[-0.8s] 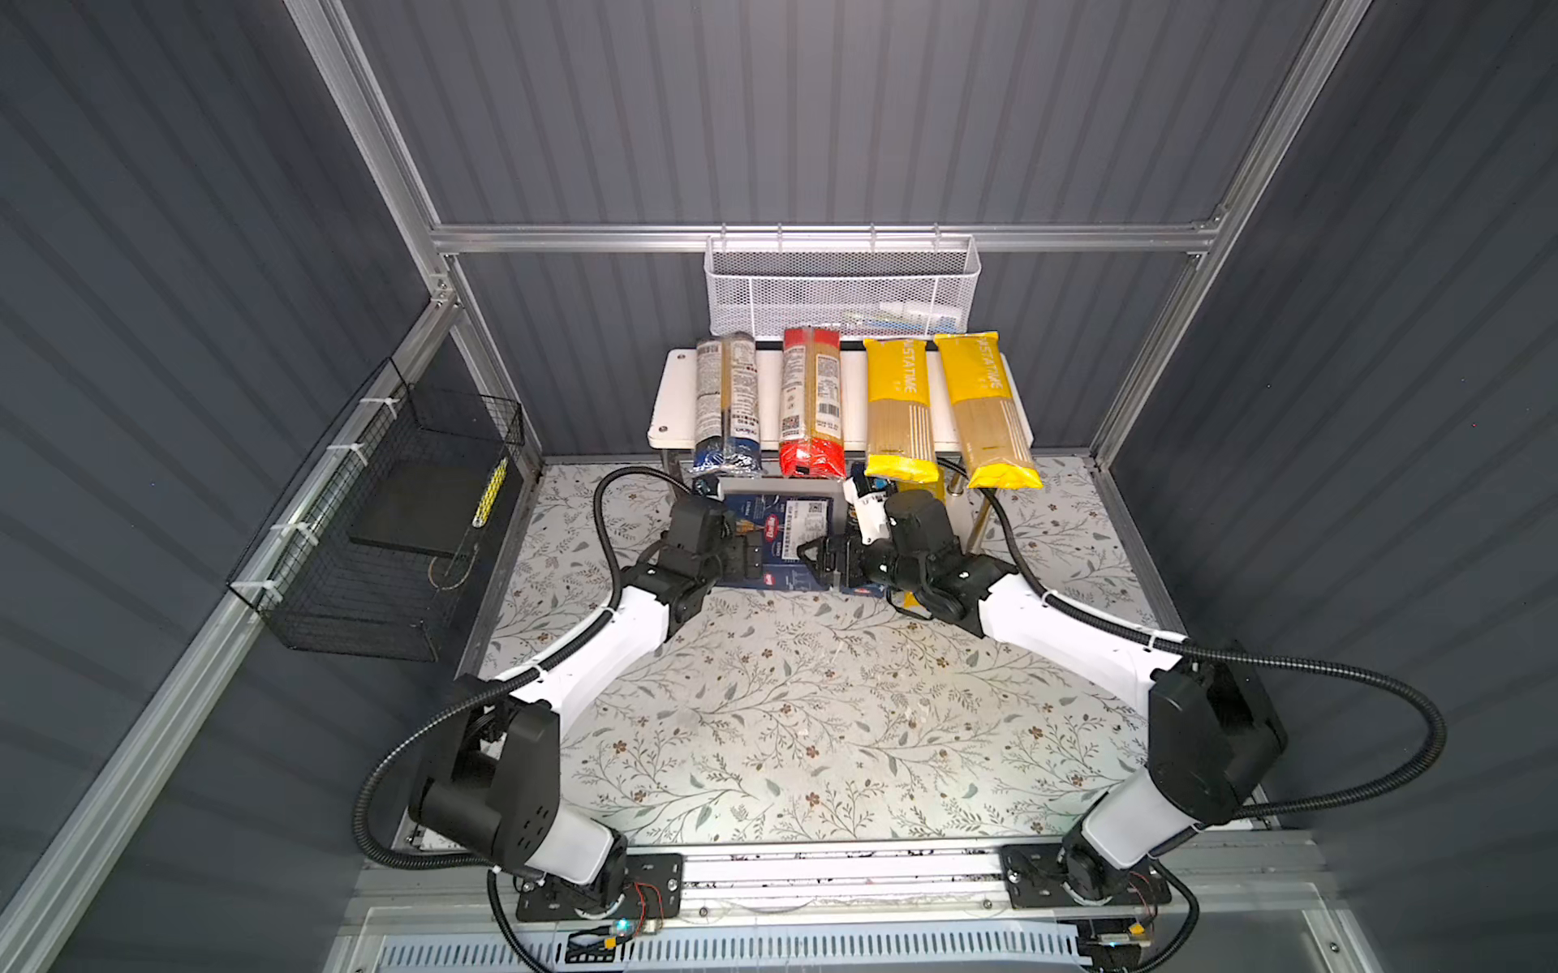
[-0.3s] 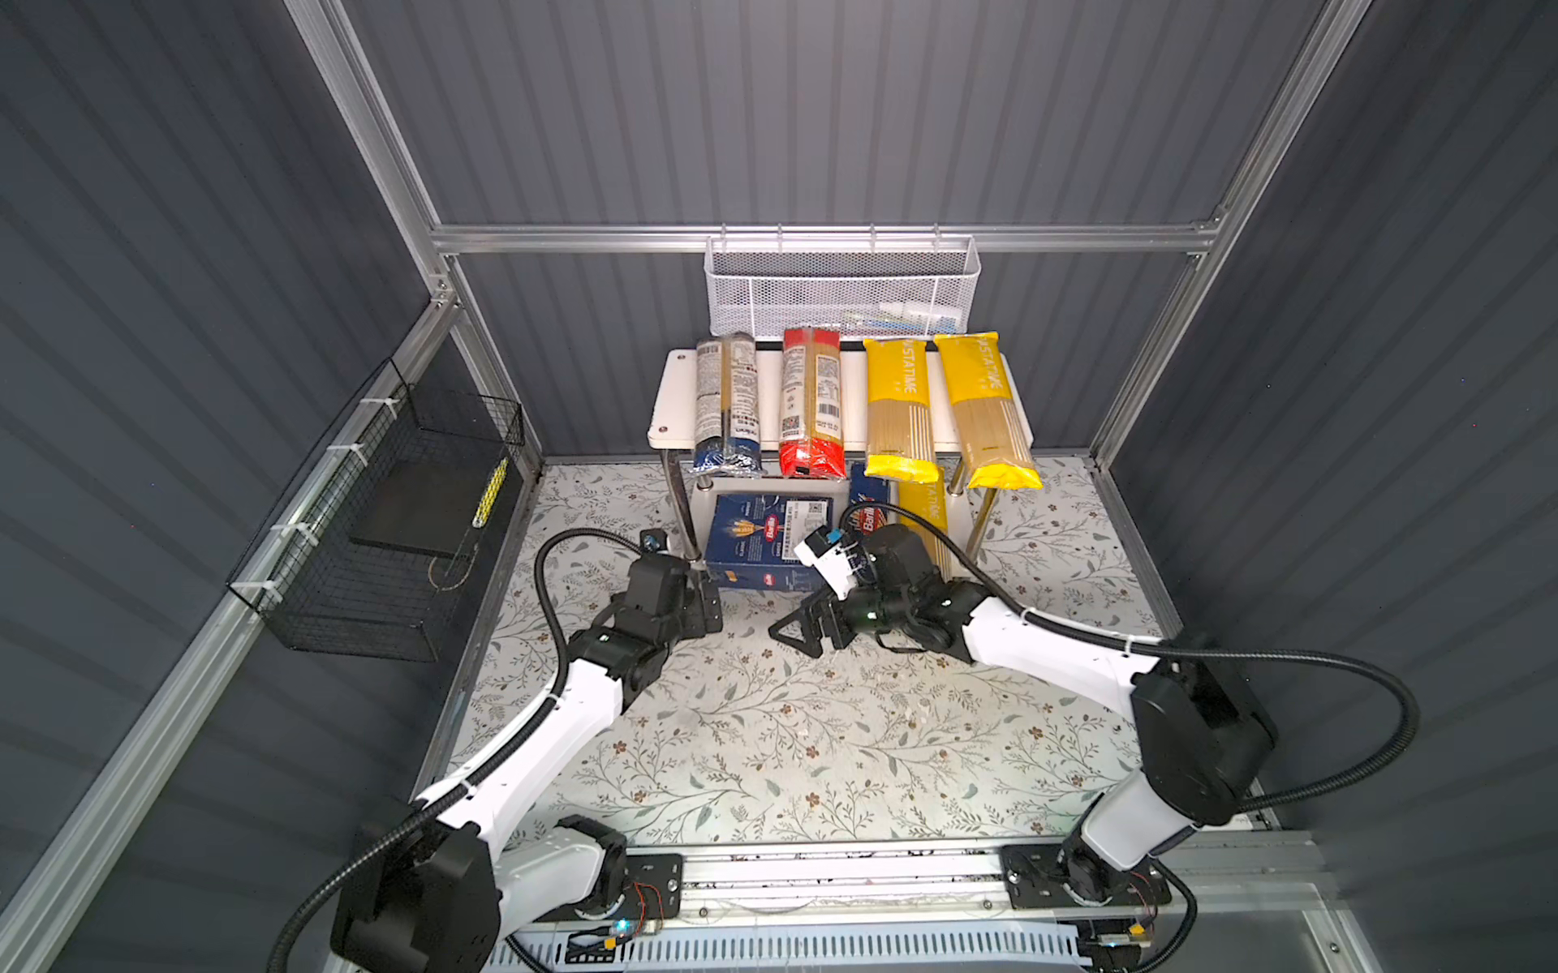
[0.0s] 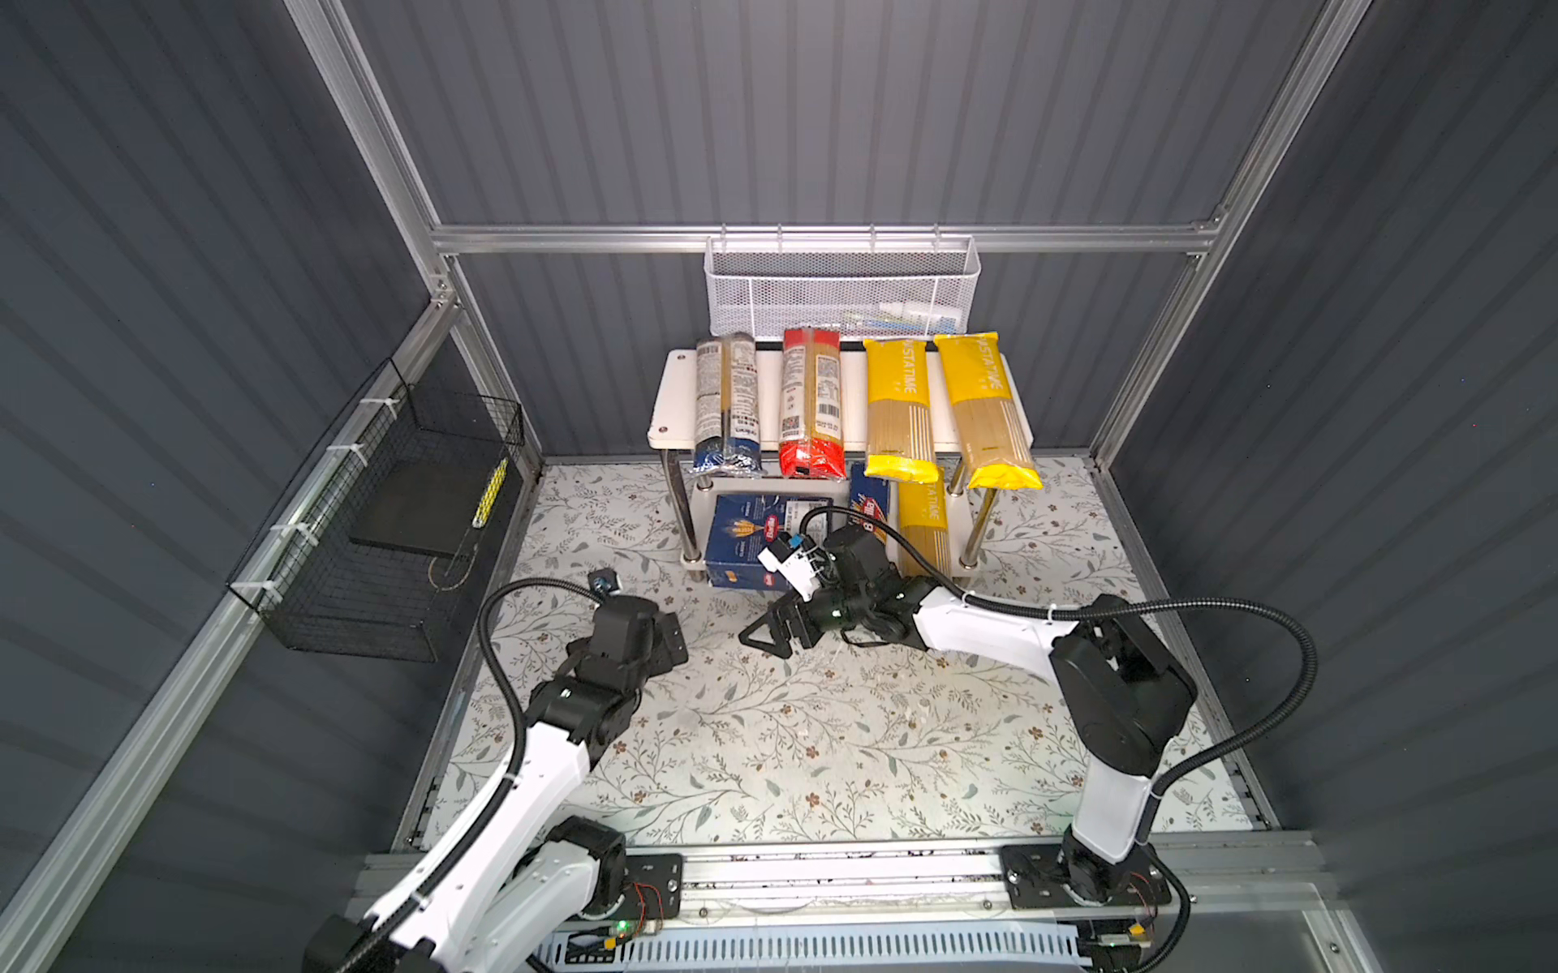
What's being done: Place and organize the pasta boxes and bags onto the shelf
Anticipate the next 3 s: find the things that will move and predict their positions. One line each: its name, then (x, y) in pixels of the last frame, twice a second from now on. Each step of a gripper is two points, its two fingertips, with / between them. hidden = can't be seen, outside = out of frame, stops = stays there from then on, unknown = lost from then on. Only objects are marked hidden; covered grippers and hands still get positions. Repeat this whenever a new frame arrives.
robot's left gripper: (602, 641)/(668, 623) (599, 658)/(664, 637) (603, 650)/(668, 632) (587, 634)/(652, 616) (550, 630)/(610, 602) (578, 615)/(636, 599) (601, 594)/(657, 588)
robot's right gripper: (740, 640)/(767, 615) (721, 619)/(746, 595) (713, 595)/(739, 573) (734, 601)/(766, 578) (894, 586)/(949, 574) (1009, 601)/(1071, 610) (1026, 580)/(1087, 593)

